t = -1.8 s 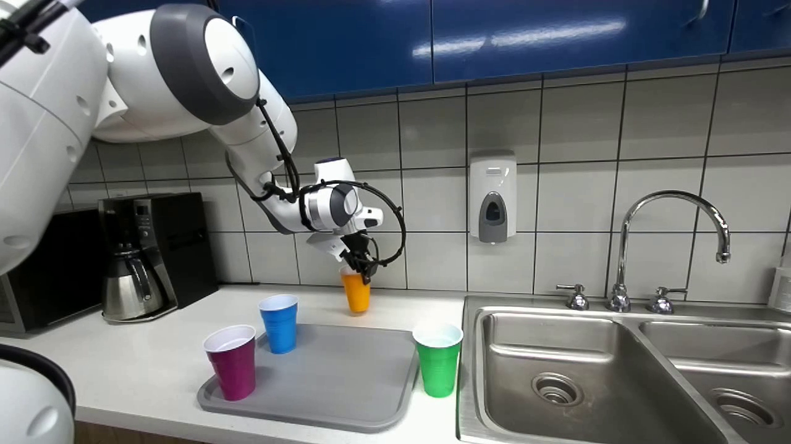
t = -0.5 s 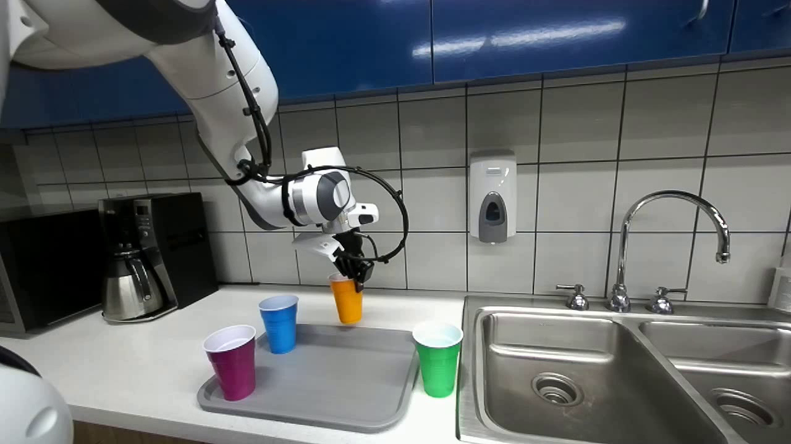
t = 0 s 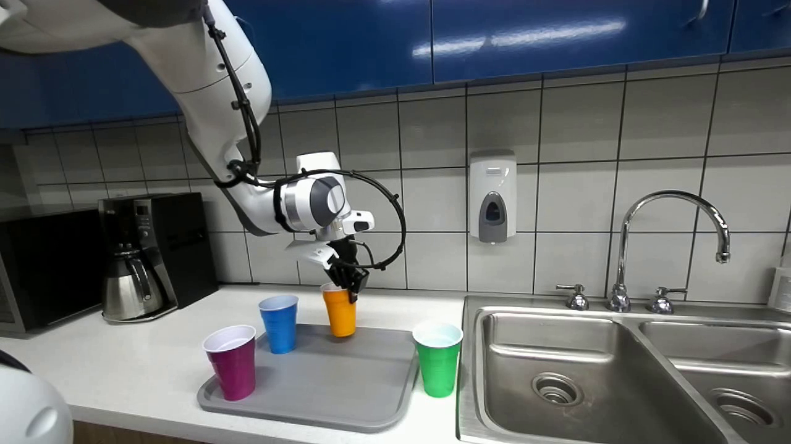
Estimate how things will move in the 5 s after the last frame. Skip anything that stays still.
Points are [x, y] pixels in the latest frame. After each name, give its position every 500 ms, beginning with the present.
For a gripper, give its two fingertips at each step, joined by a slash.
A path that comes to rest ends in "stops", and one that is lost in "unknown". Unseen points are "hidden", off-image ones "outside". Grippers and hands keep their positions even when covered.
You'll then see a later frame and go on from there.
orange plastic cup: [340, 310] [332, 320] stops
gripper: [355, 302]/[353, 302] [347, 313]/[345, 312] [343, 315]/[341, 314] [349, 315]/[331, 312] [355, 299]/[326, 294] [364, 287]/[335, 282] [392, 283]/[364, 279] [410, 296]/[383, 290] [421, 310]/[397, 301] [429, 315]/[406, 304] [435, 324]/[413, 312]

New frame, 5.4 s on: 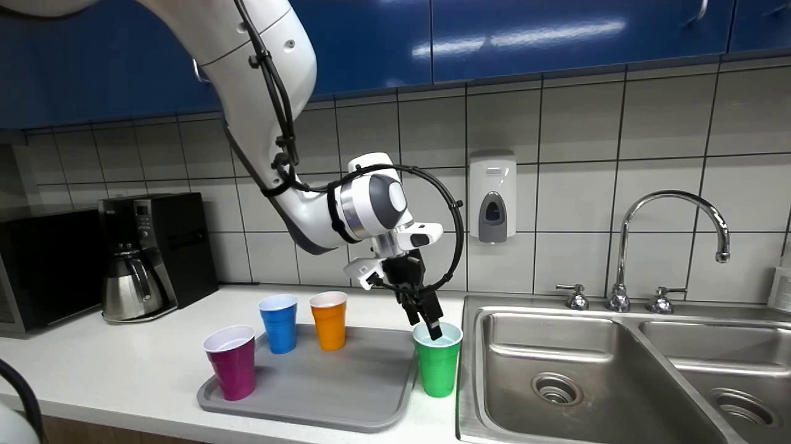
green plastic cup: [438, 359] [438, 359] [433, 348] [427, 337] [420, 328] [402, 333] [383, 339] [381, 349] [381, 357] [381, 362] [381, 364]
gripper: [438, 337]/[415, 325] [436, 347]/[419, 337] [429, 347]/[425, 345] [425, 339]/[424, 339] [415, 313]/[414, 313] [388, 311]/[388, 311] [374, 325]/[374, 325] [371, 336]/[371, 335] [371, 343]/[370, 343] [372, 348]/[366, 347] [378, 342]/[355, 340]

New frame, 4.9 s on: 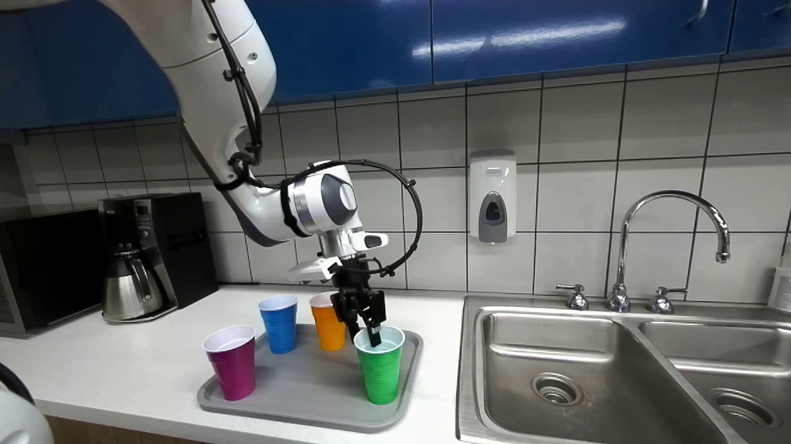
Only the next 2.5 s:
gripper: [377, 345]/[358, 343] [379, 330]/[350, 328] [377, 312]/[347, 311] [370, 302]/[339, 302] [354, 306]/[321, 306] [340, 304]/[305, 305]

